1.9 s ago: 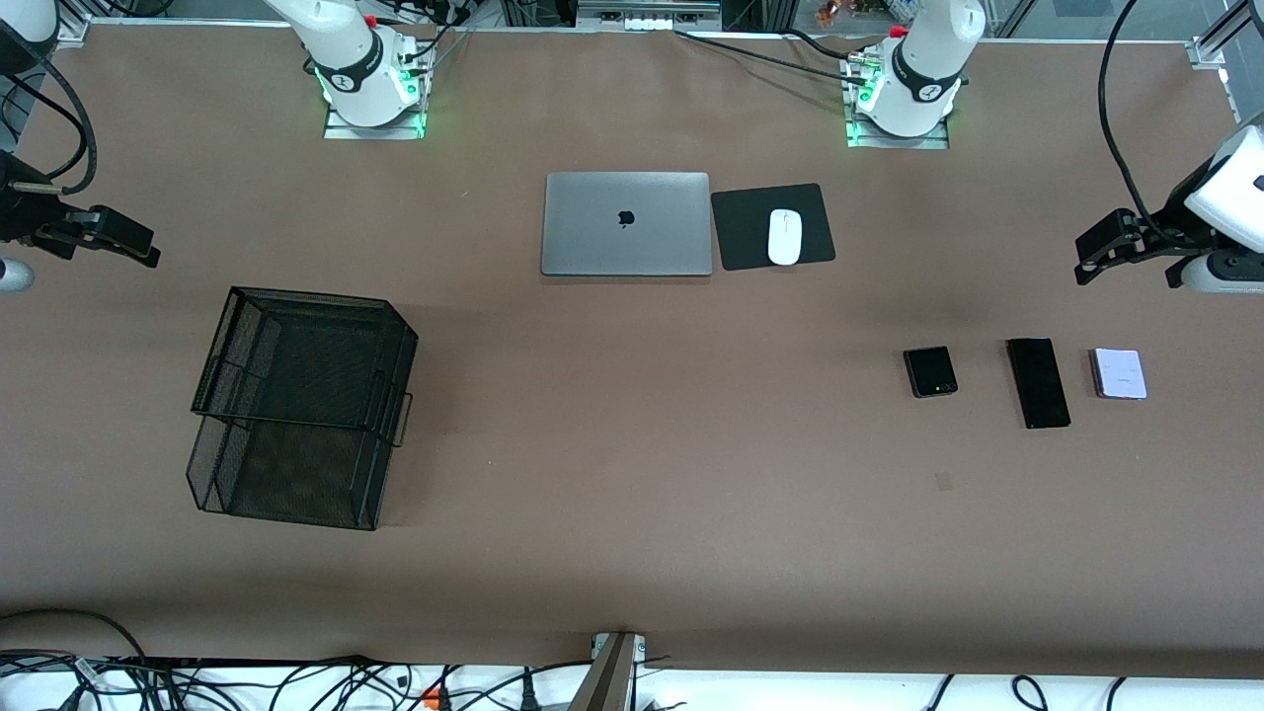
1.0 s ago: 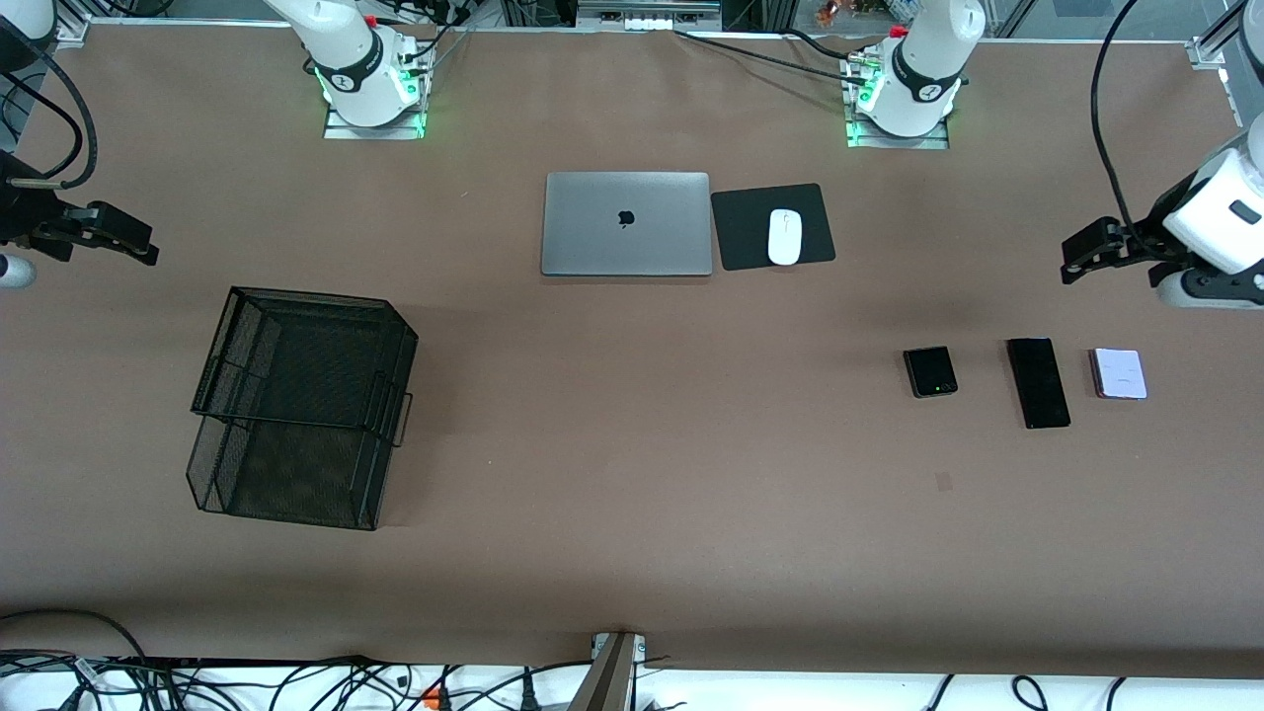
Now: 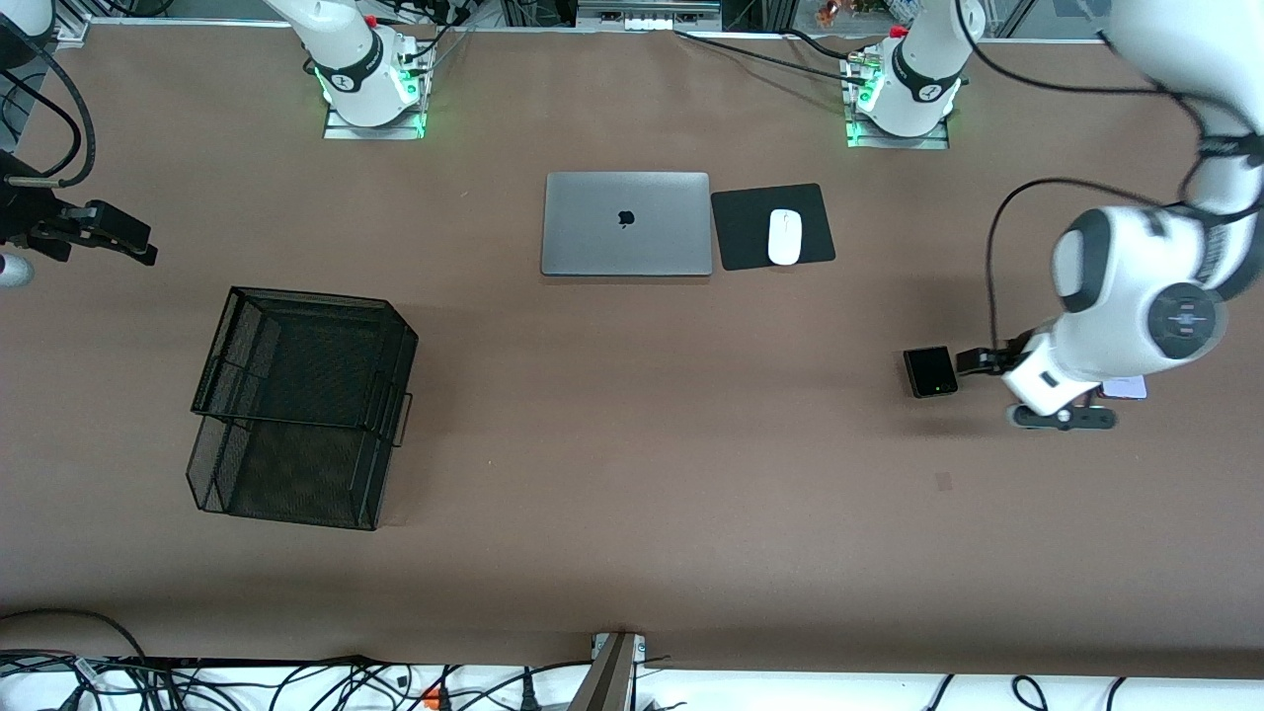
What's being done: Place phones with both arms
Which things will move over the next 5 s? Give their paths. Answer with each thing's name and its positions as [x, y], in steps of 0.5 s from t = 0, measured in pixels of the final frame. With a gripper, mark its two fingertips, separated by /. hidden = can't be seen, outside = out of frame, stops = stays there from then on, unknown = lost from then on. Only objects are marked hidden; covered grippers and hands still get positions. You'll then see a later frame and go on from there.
small square black phone: [930, 371] [930, 371] [930, 371] [911, 377] [784, 385] [683, 369] [632, 361] stops
robot's left gripper: [965, 368]/[1024, 370] [919, 376]/[970, 371] [906, 378]/[951, 374] [893, 380]/[935, 378] [737, 388]/[781, 392] [609, 362]/[651, 364] [711, 380]/[766, 375] [975, 403]/[1038, 404] [1023, 403]/[1078, 403] [1021, 382]/[1071, 379] [1013, 376]/[1061, 372]
robot's right gripper: [71, 254]/[150, 259] [71, 254]/[150, 259] [71, 254]/[150, 259] [71, 254]/[151, 259] [68, 254]/[148, 259] [67, 254]/[147, 258] [107, 260]/[185, 261] [418, 274]/[486, 279] [618, 290]/[677, 295] [610, 340]/[663, 348] [607, 354]/[657, 361]

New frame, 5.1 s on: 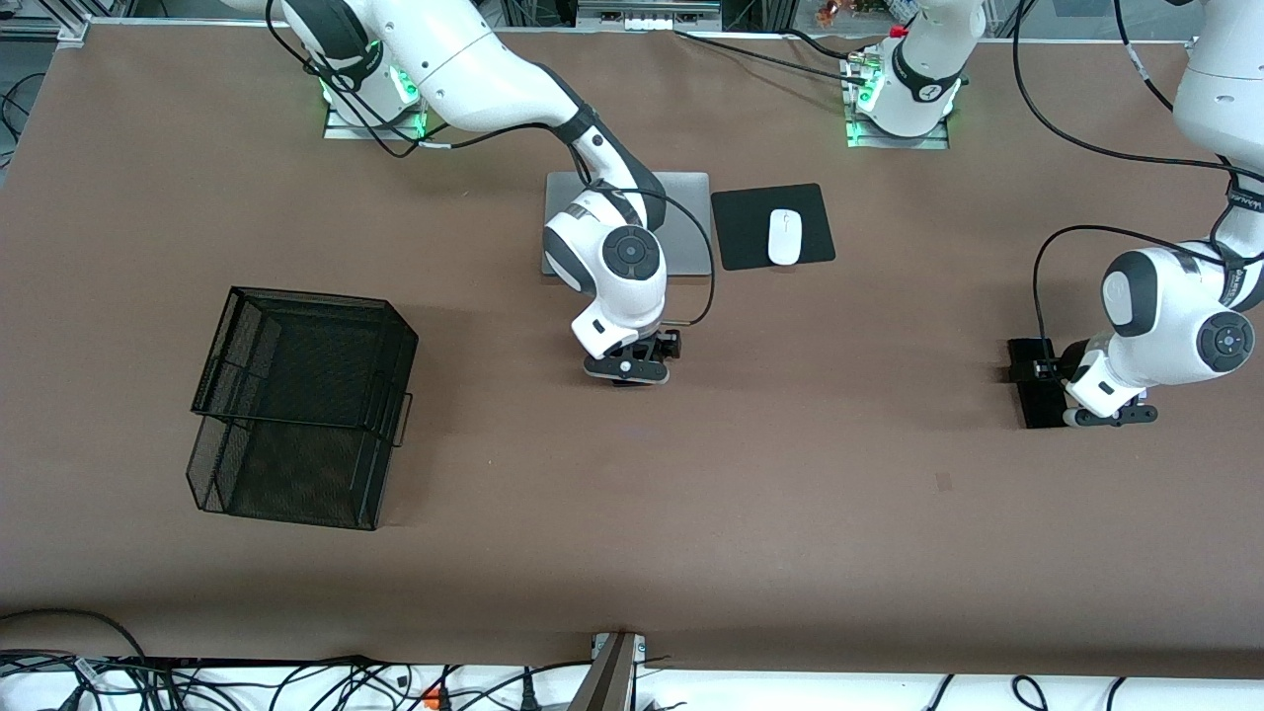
small square black phone: [632, 361] [629, 360] [598, 350] [432, 356] [269, 362] [248, 358] stops
long black smartphone: [1037, 383] [1031, 385] [1008, 379] [896, 367] [735, 354] [635, 346] stops
robot's left gripper: [1012, 375]/[1060, 372] [1008, 378]/[1047, 376] [1003, 371]/[1048, 369] [887, 359]/[934, 357] [677, 349]/[720, 353] [602, 334]/[645, 335] [724, 357]/[779, 345] [983, 366]/[1045, 351] [1101, 378]/[1163, 378] [1105, 372]/[1158, 379] [1093, 372]/[1143, 376]
robot's right gripper: [607, 354]/[657, 361] [612, 356]/[653, 361] [598, 349]/[642, 356] [417, 348]/[471, 356] [233, 351]/[285, 357] [223, 346]/[272, 354] [191, 353]/[255, 363] [295, 336]/[364, 344] [536, 298]/[596, 314] [598, 311]/[650, 324] [604, 327]/[652, 339]

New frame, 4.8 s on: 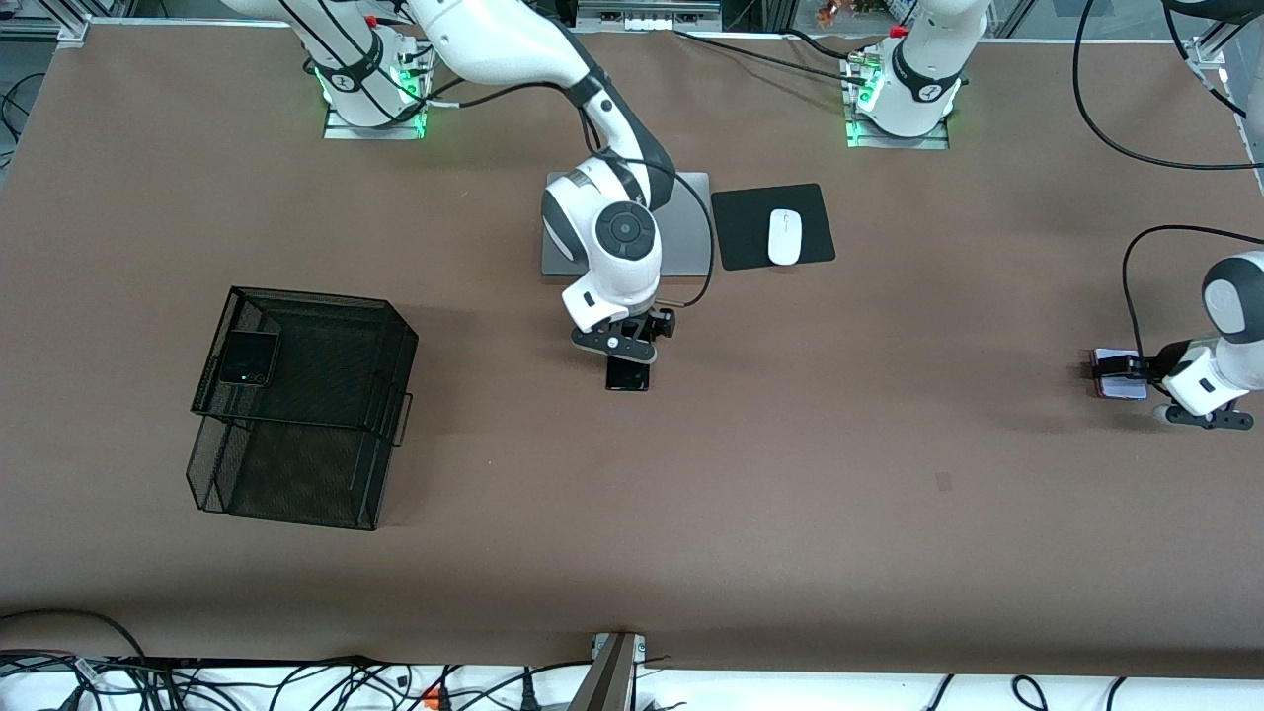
long black smartphone: [628, 346] [628, 346] [599, 347] [520, 350] [440, 353] [342, 358] [330, 365] stops
lilac folded phone: [1118, 373] [1115, 371] [1065, 369] [929, 367] [793, 366] [677, 359] [654, 357] stops
robot's left gripper: [1098, 372]/[1148, 377] [1094, 372]/[1136, 376] [1095, 372]/[1138, 380] [1008, 371]/[1058, 383] [779, 363]/[825, 368] [636, 355]/[679, 359] [649, 355]/[701, 358] [847, 355]/[913, 359] [1038, 314]/[1121, 327] [1054, 275]/[1139, 282] [1064, 275]/[1148, 279]
robot's right gripper: [601, 324]/[650, 336] [604, 330]/[652, 341] [609, 332]/[649, 341] [585, 322]/[630, 334] [427, 328]/[479, 339] [296, 335]/[346, 339] [295, 345]/[351, 350] [273, 333]/[338, 337] [442, 302]/[504, 318] [613, 300]/[668, 318] [630, 338]/[680, 352]

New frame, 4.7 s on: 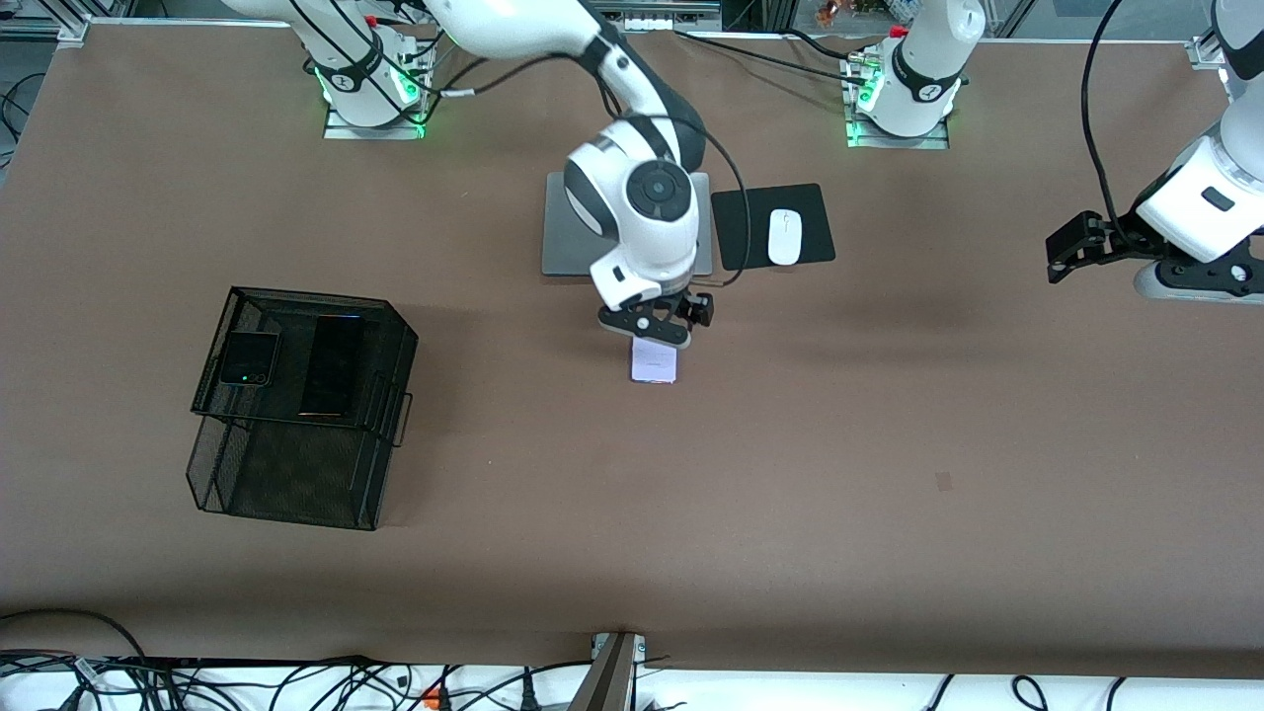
lilac folded phone: [654, 357] [654, 357] [654, 357] [606, 354] [529, 348] [341, 377] [228, 410] [266, 449] [288, 472] stops
robot's right gripper: [633, 311]/[686, 327] [629, 345]/[679, 358] [627, 353]/[675, 366] [625, 355]/[669, 366] [506, 328]/[562, 339] [279, 339]/[337, 344] [187, 423]/[246, 428] [245, 473]/[297, 474] [260, 467]/[315, 470] [233, 444]/[291, 447] [187, 387]/[258, 386]

